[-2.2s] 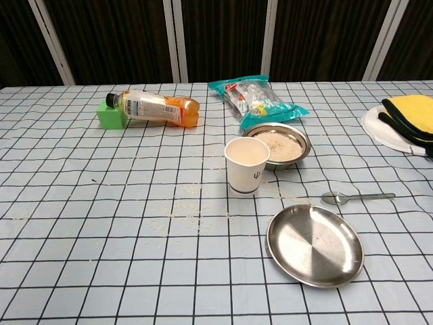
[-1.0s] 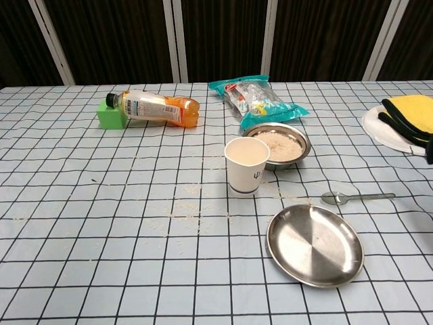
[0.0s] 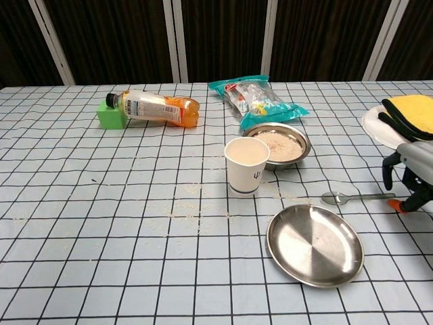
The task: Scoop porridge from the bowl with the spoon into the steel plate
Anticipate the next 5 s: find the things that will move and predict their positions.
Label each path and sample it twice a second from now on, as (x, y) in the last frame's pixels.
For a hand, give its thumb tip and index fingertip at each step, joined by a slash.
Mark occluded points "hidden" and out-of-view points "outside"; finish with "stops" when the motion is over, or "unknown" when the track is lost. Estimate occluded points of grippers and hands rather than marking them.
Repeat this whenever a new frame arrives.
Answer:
clear plastic spoon: (352, 198) (352, 198) (352, 198) (352, 197) (359, 174) (367, 122) (333, 112) (313, 124) (299, 134) (297, 140) (295, 138)
five-fingered robot hand: (389, 202)/(388, 188) (389, 202)/(388, 191) (387, 203)/(384, 191) (388, 202)/(386, 194) (397, 178)/(395, 174) (407, 123)/(405, 117) (367, 97)/(364, 93) (337, 112)/(332, 106) (317, 126)/(312, 120) (321, 133)/(317, 126) (327, 132)/(325, 126)

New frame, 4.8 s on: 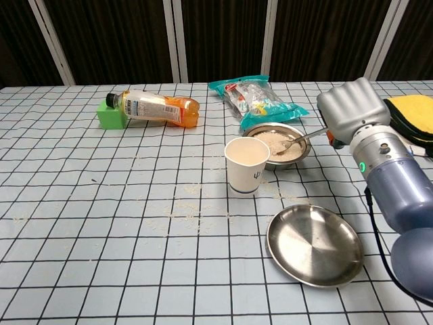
clear plastic spoon: (298, 140) (291, 134) (286, 124) (281, 121) (279, 132) (276, 141) (271, 144) (268, 146) (271, 137) (279, 118) (313, 122)
five-fingered robot hand: (328, 132)/(325, 125) (325, 133)/(324, 127) (323, 124)/(322, 119) (320, 121)/(319, 115) (319, 127)/(317, 121) (316, 128)/(312, 122) (304, 125)/(299, 119) (291, 128)/(286, 122) (294, 118)/(289, 112) (313, 96)/(307, 89) (356, 103)/(351, 95)

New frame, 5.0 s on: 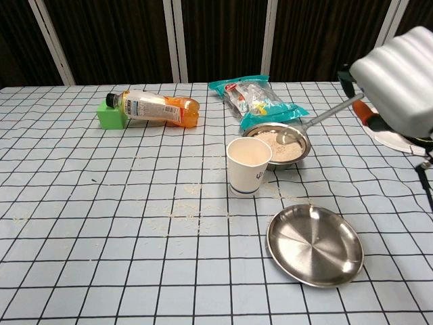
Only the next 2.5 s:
clear plastic spoon: (313, 122) (336, 191) (330, 222) (341, 221) (340, 237) (340, 237)
five-fingered robot hand: (356, 103)/(351, 95) (381, 177)/(375, 171) (373, 208)/(367, 201) (385, 210)/(380, 202) (384, 218)/(355, 179) (417, 196)/(380, 142)

